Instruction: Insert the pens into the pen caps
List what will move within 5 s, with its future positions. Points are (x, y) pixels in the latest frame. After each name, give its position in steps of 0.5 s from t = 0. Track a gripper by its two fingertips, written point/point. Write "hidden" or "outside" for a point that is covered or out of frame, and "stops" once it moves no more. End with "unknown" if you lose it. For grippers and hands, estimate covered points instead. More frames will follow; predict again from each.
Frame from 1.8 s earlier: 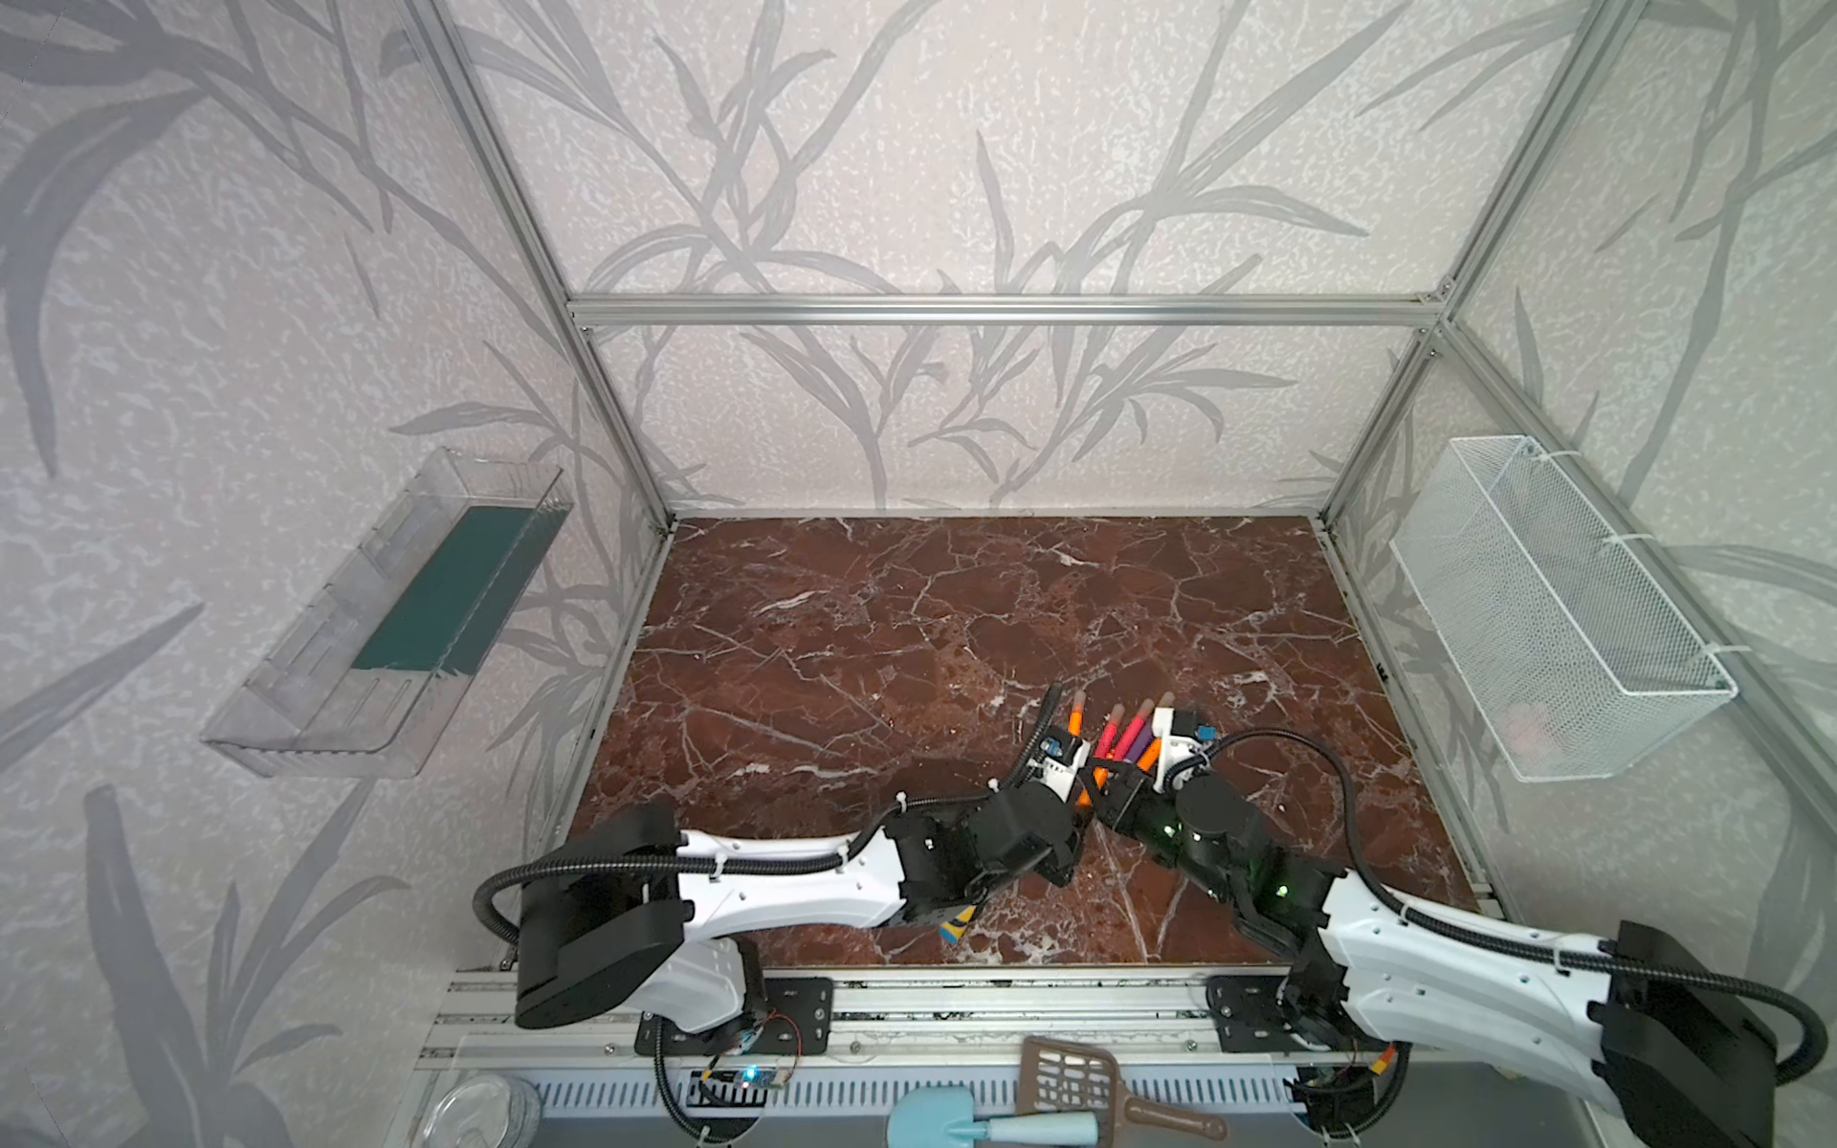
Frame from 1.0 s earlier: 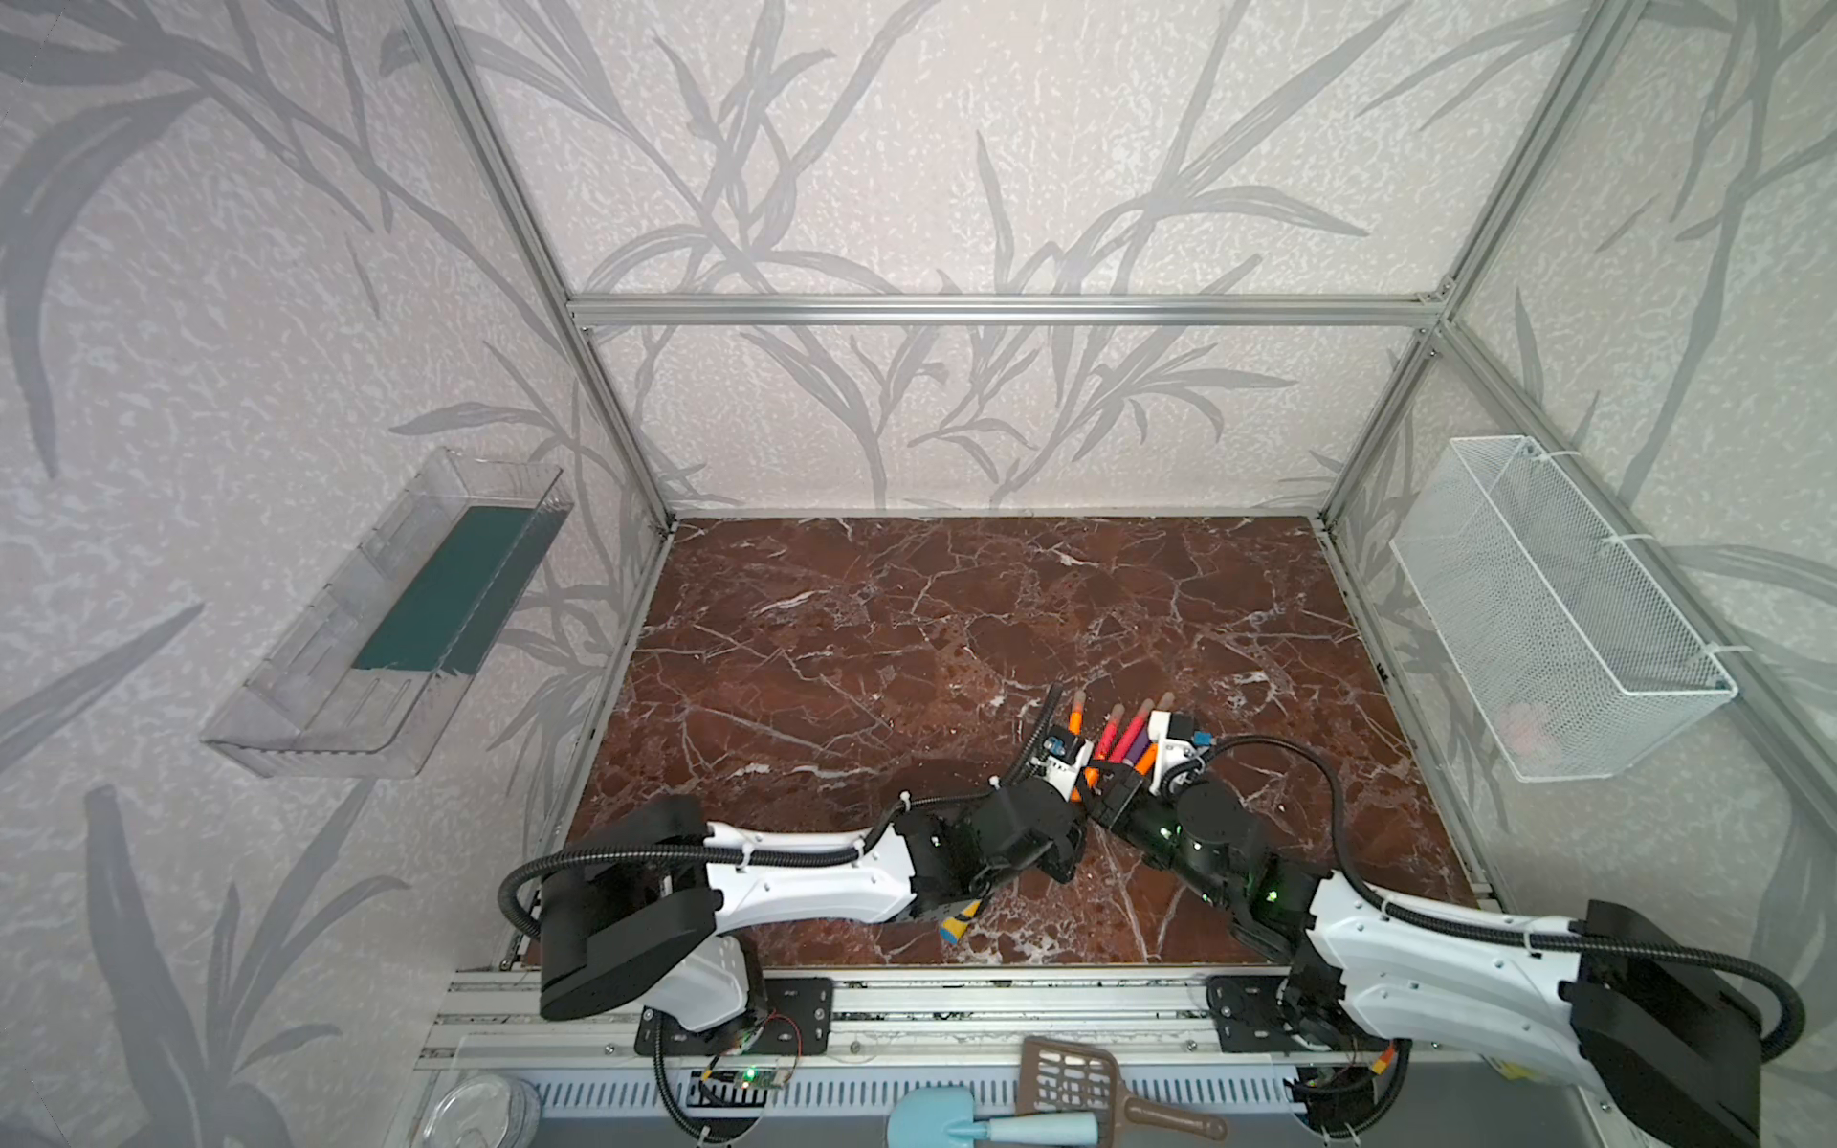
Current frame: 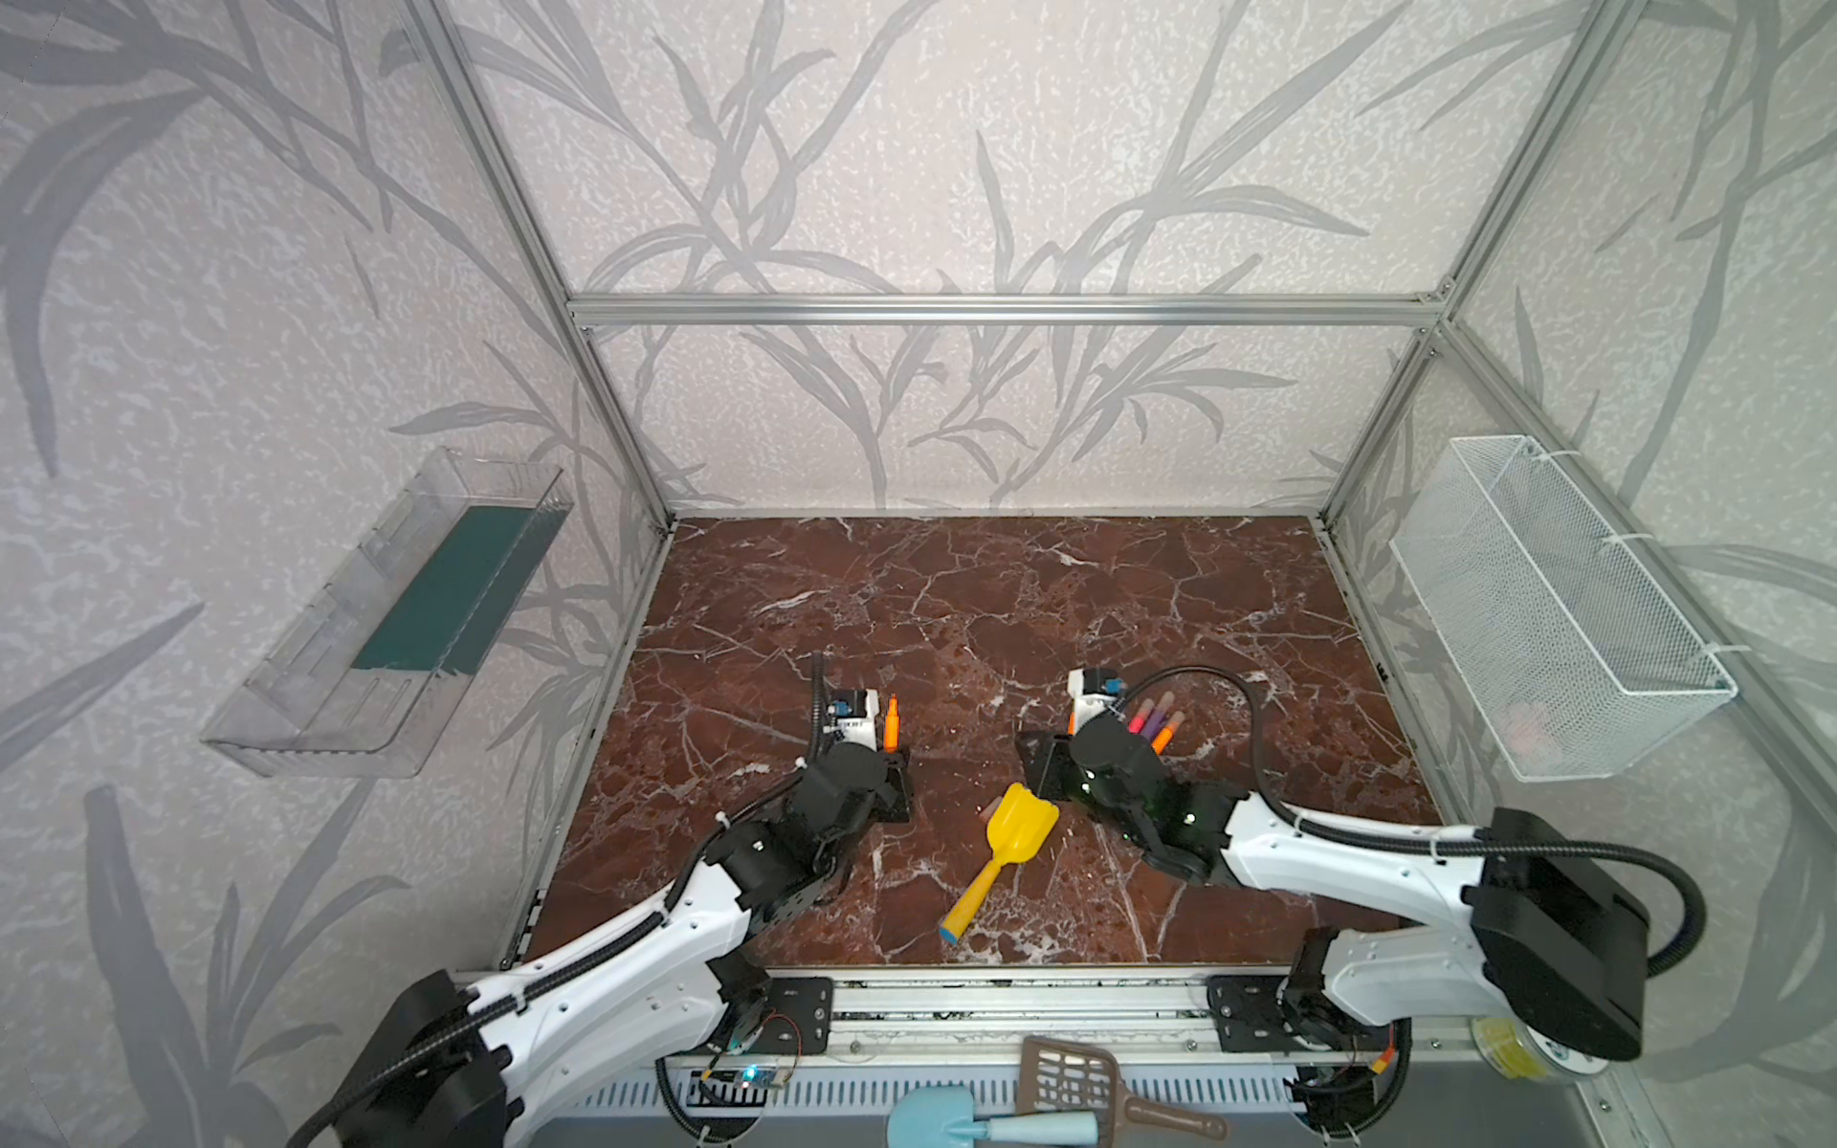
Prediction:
orange pen: (890, 738) (875, 747) stops
robot's left gripper: (902, 752)/(911, 752) (882, 761)/(890, 761) (880, 764)/(889, 763) (881, 764)/(890, 763) (872, 762)/(880, 761) (862, 759)/(870, 758) (862, 759)/(871, 758) (862, 757)/(870, 756) (861, 758)/(869, 757) (862, 758)/(870, 757) (876, 763)/(884, 763)
robot's right gripper: (1018, 737)/(1037, 740) (978, 759)/(999, 758) (988, 785)/(1009, 782) (994, 806)/(1016, 802) (946, 801)/(969, 794) (954, 851)/(978, 840) (986, 843)/(1015, 832) (963, 817)/(998, 808) (954, 802)/(981, 795) (970, 797)/(980, 795) (984, 803)/(992, 801)

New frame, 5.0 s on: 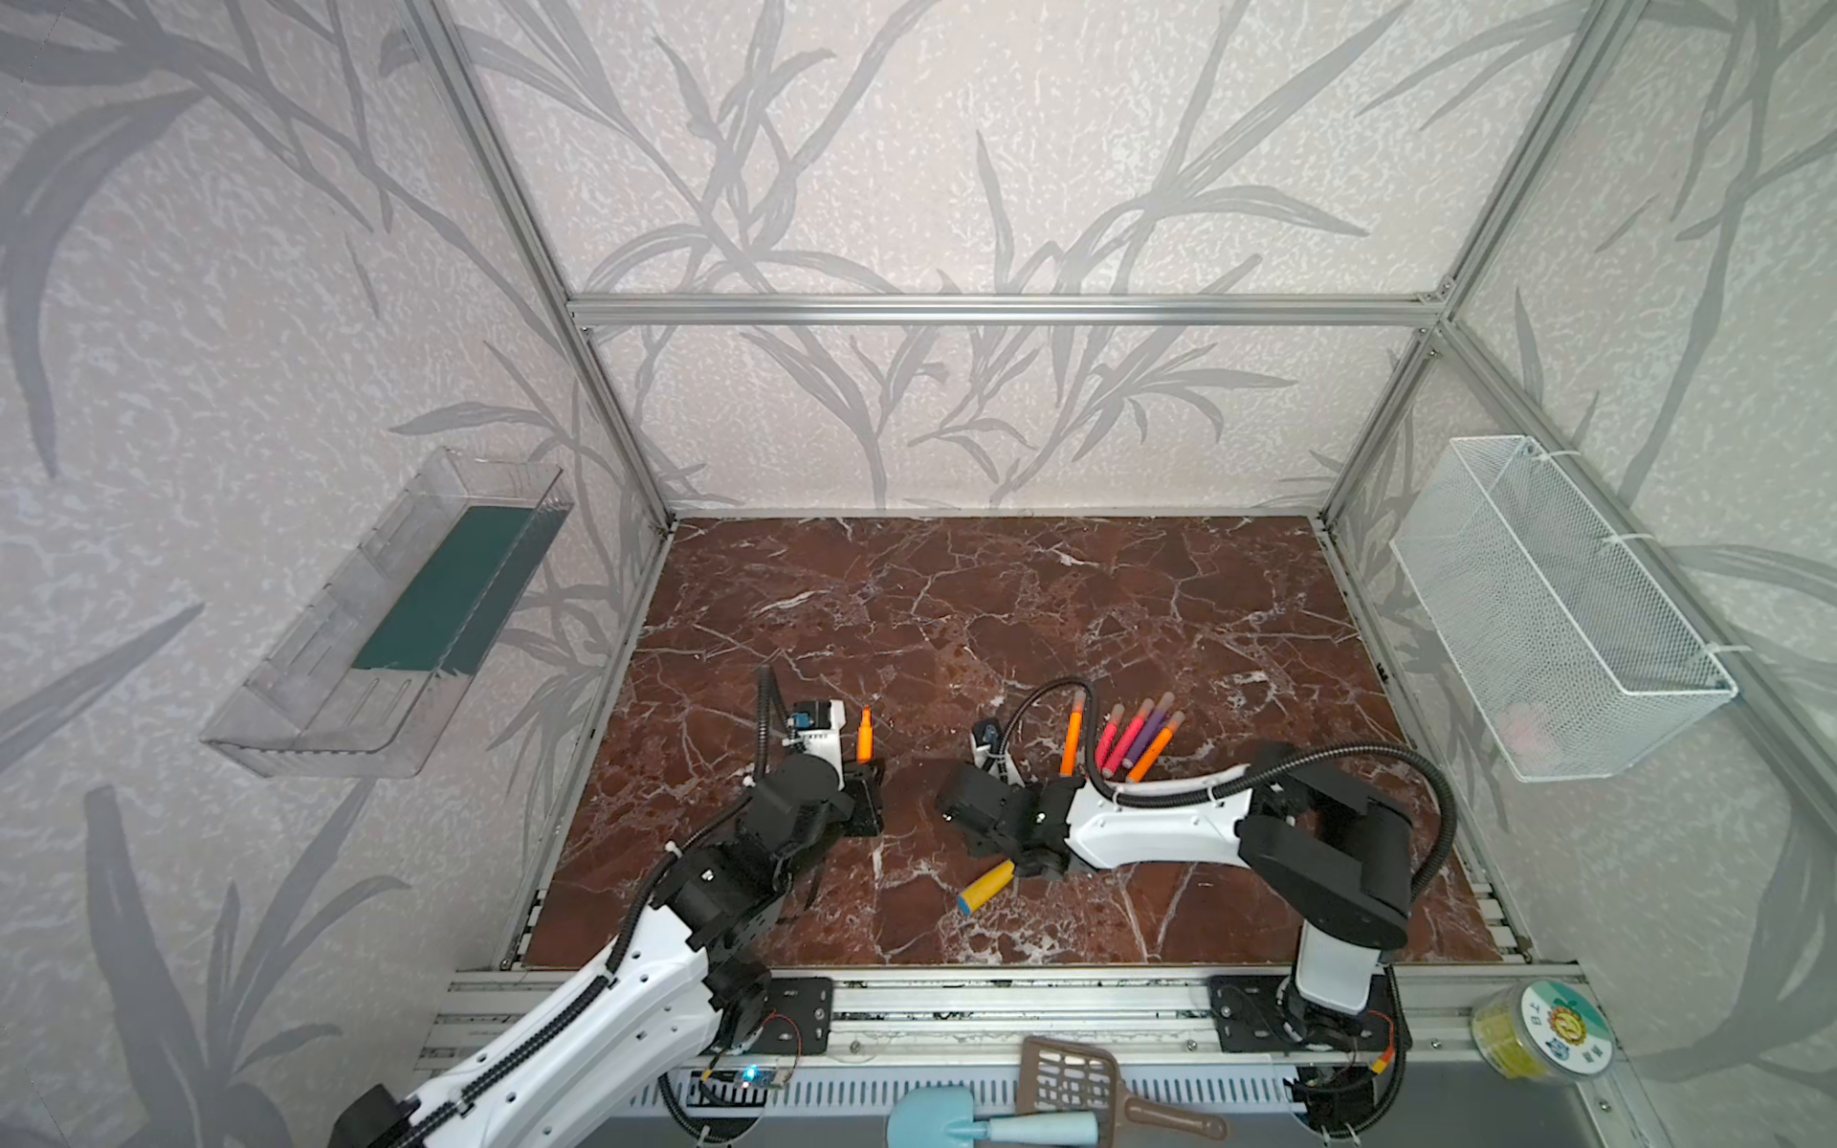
orange pen: (864, 749) (944, 798) (1056, 838) (1102, 838) (1099, 827) (1099, 827) (1099, 824) (1097, 815) (1091, 803) (1082, 786) (1076, 775)
translucent pen cap: hidden hidden hidden hidden hidden hidden hidden (1117, 766) (1107, 761) (1097, 745) (1091, 735)
robot's left gripper: (876, 763)/(884, 763) (955, 810)/(962, 813) (1076, 847)/(1083, 851) (1114, 856)/(1121, 860) (1110, 841)/(1117, 845) (1108, 838)/(1115, 842) (1111, 836)/(1118, 841) (1108, 822)/(1115, 826) (1099, 825)/(1105, 829) (1091, 807)/(1098, 810) (1091, 794)/(1097, 798)
robot's right gripper: (984, 803)/(992, 801) (1068, 754)/(1076, 755) (1156, 722)/(1161, 724) (1141, 717)/(1146, 719) (1129, 738)/(1133, 740) (1125, 747)/(1128, 749) (1119, 755)/(1122, 757) (1117, 752)/(1120, 754) (1107, 755)/(1110, 756) (1093, 766)/(1102, 768) (1101, 760)/(1123, 760)

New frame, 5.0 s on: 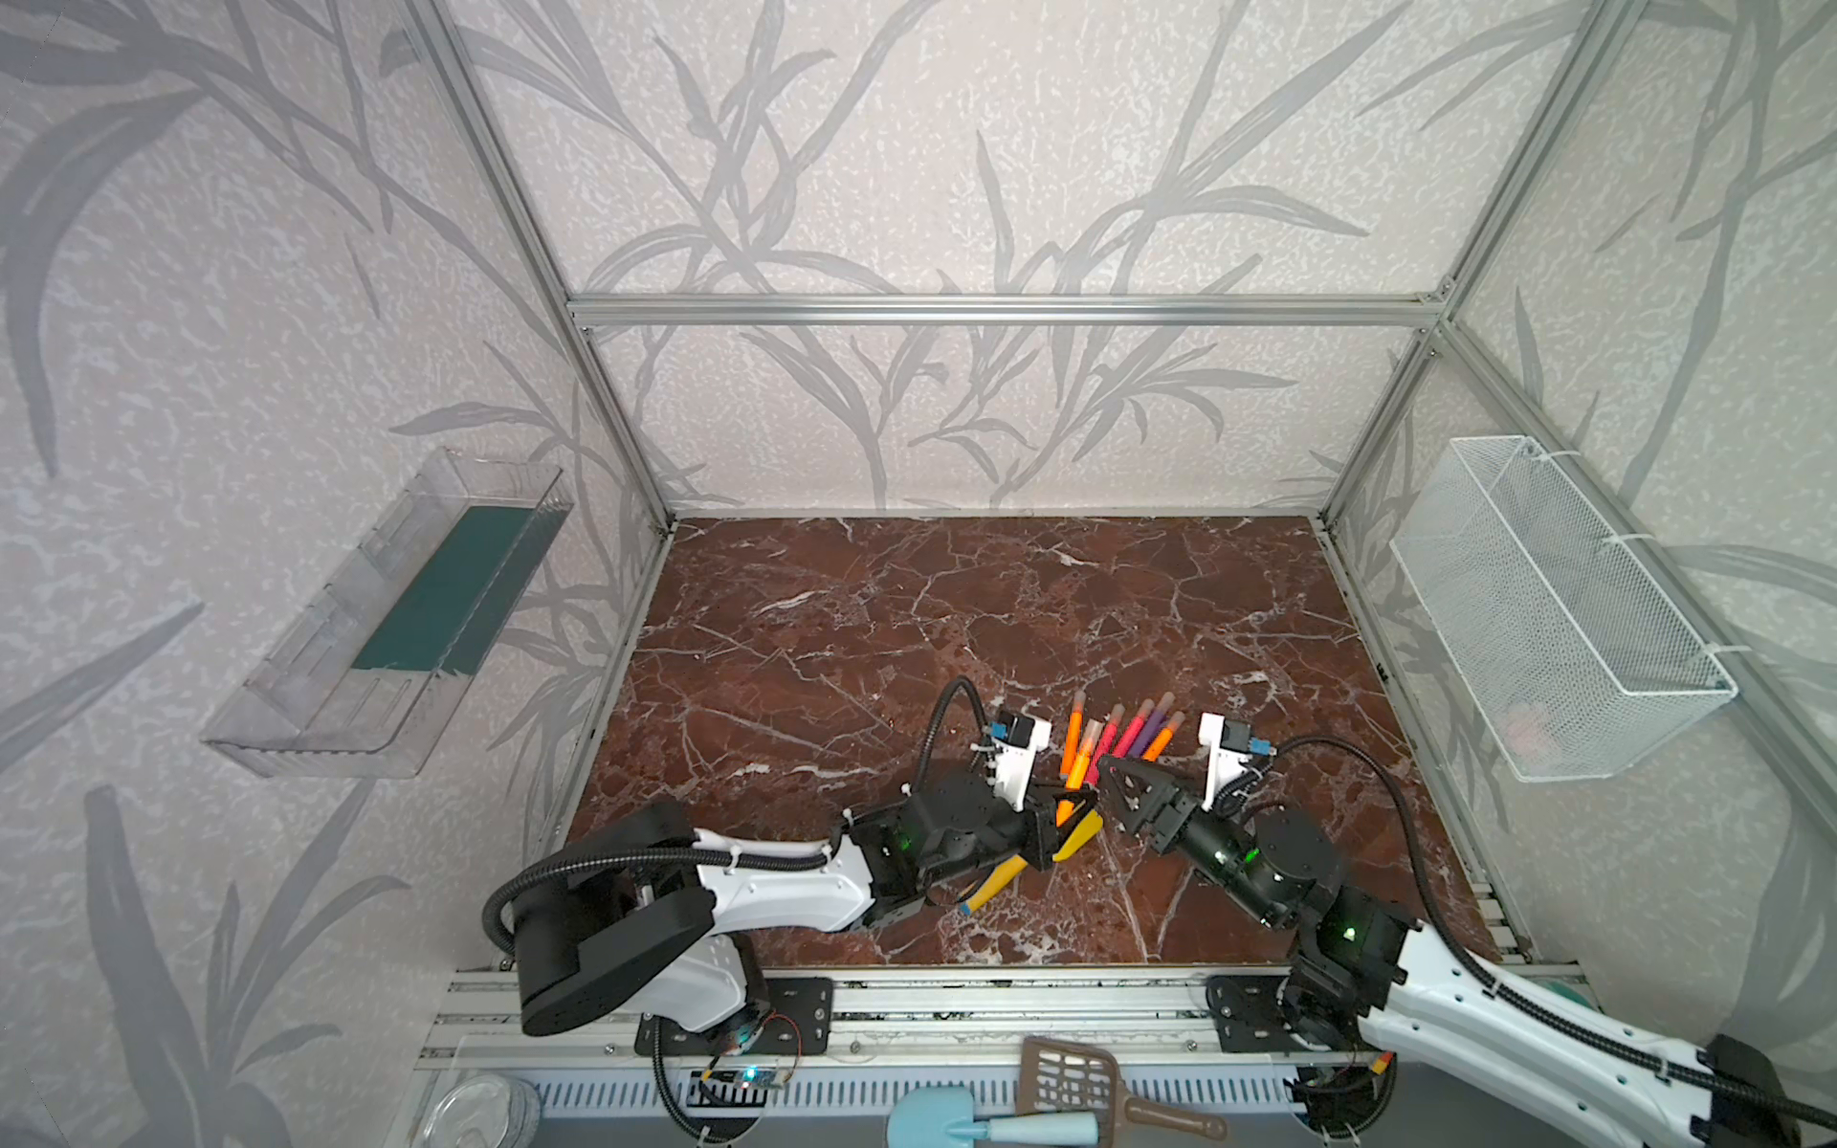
orange pen: (1076, 775) (1091, 818) (1097, 815) (1098, 814) (1086, 810) (1061, 811) (1036, 812) (1046, 800) (1047, 781) stops
translucent pen cap: (1091, 735) (1108, 778) (1114, 778) (1115, 777) (1111, 772) hidden hidden hidden hidden hidden hidden
robot's left gripper: (1091, 794)/(1097, 798) (1103, 828)/(1110, 833) (1111, 830)/(1117, 835) (1112, 823)/(1118, 828) (1102, 818)/(1107, 823) (1069, 825)/(1075, 830) (1045, 819)/(1051, 825) (1062, 816)/(1067, 823) (1056, 794)/(1062, 800) (1034, 788)/(1067, 819) (955, 752)/(1013, 776)
robot's right gripper: (1101, 760)/(1123, 760) (1095, 724)/(1124, 727) (1084, 720)/(1106, 723) (1091, 724)/(1095, 724) (1087, 722)/(1090, 722) (1056, 733)/(1059, 733) (1038, 730)/(1042, 730) (1042, 742)/(1050, 742) (1031, 761)/(1039, 760) (1037, 749)/(1042, 749) (1056, 727)/(1063, 729)

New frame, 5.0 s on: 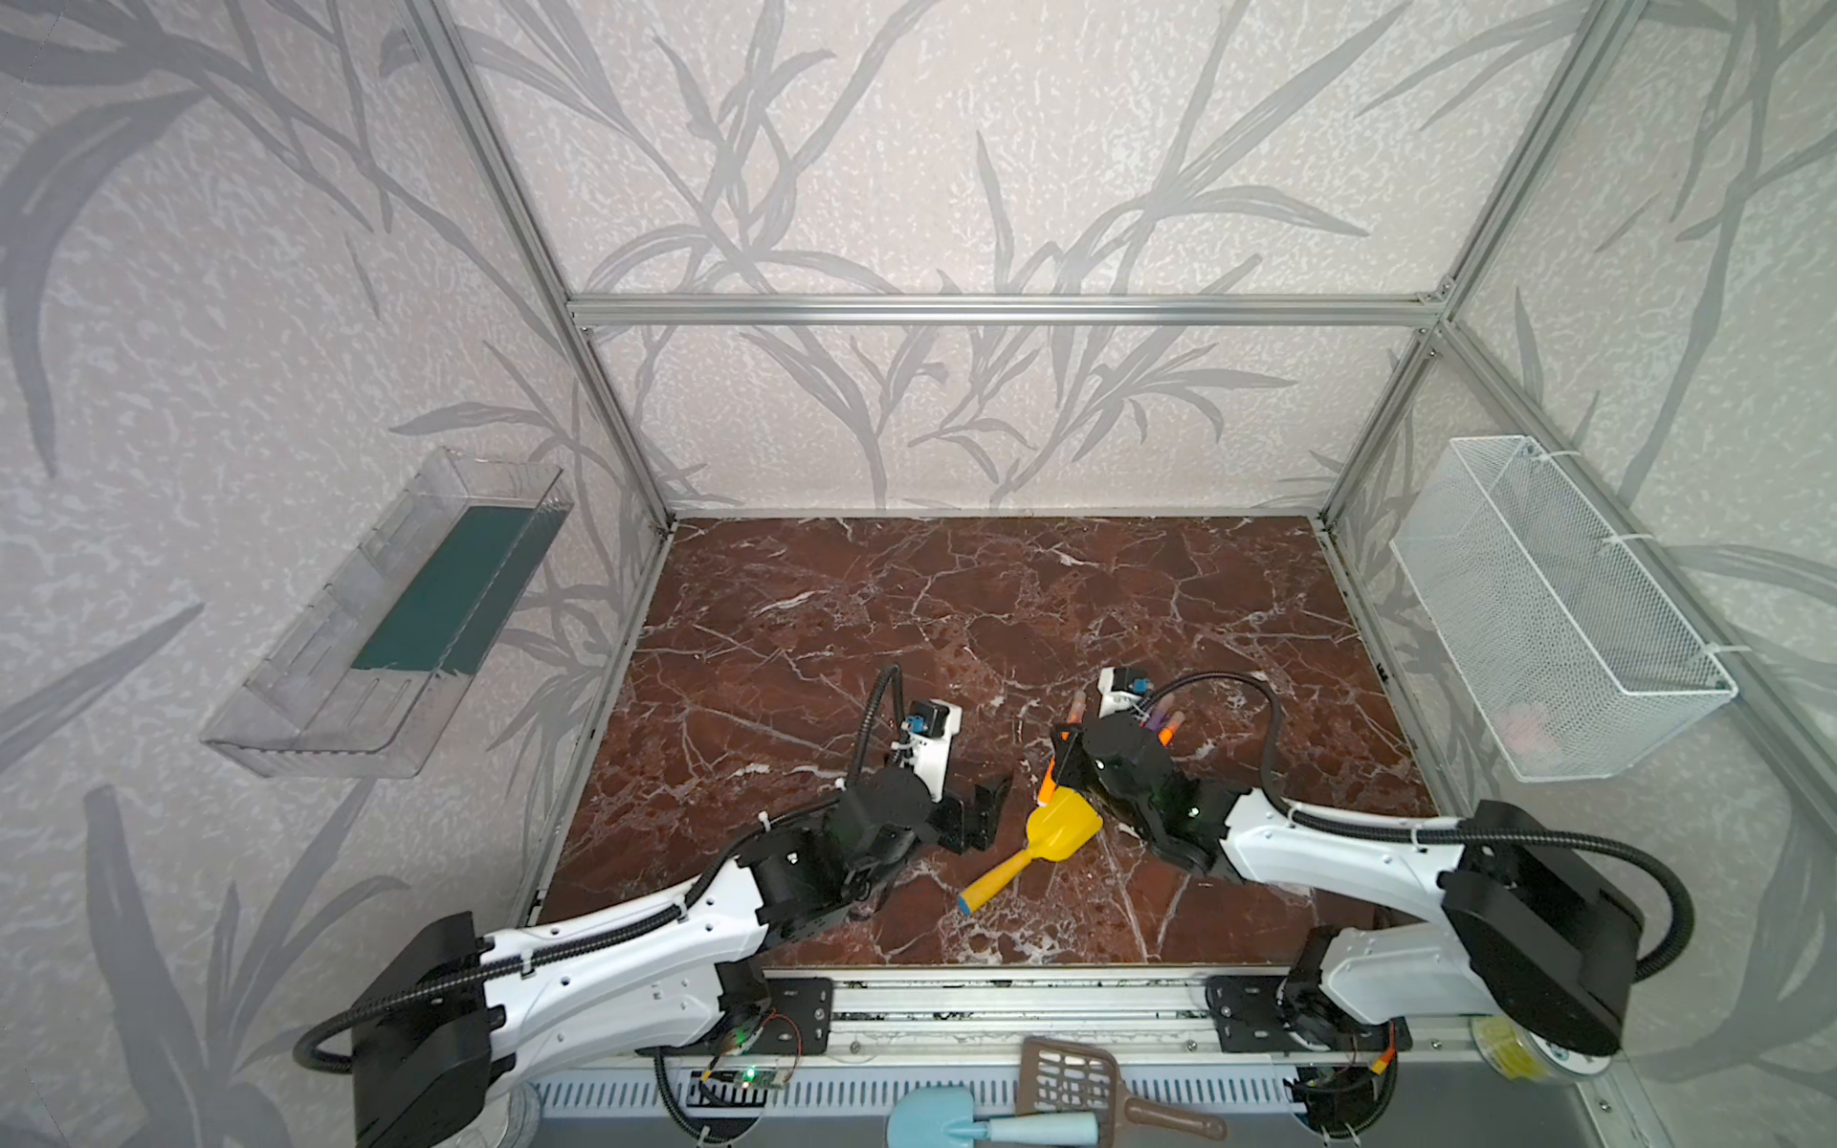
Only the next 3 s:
orange pen: (1051, 772) (1045, 748) (1042, 732) stops
robot's left gripper: (955, 752)/(1013, 776) (919, 749)/(980, 765) (911, 747)/(974, 762) (876, 714)/(949, 721) (727, 668)/(805, 647) (717, 688)/(788, 674) (702, 678)/(767, 660)
robot's right gripper: (1056, 727)/(1063, 729) (1037, 696)/(1043, 698) (1040, 706)/(1055, 711) (1060, 667)/(1105, 685) (1244, 621)/(1318, 653) (1196, 680)/(1268, 679) (1181, 673)/(1250, 668)

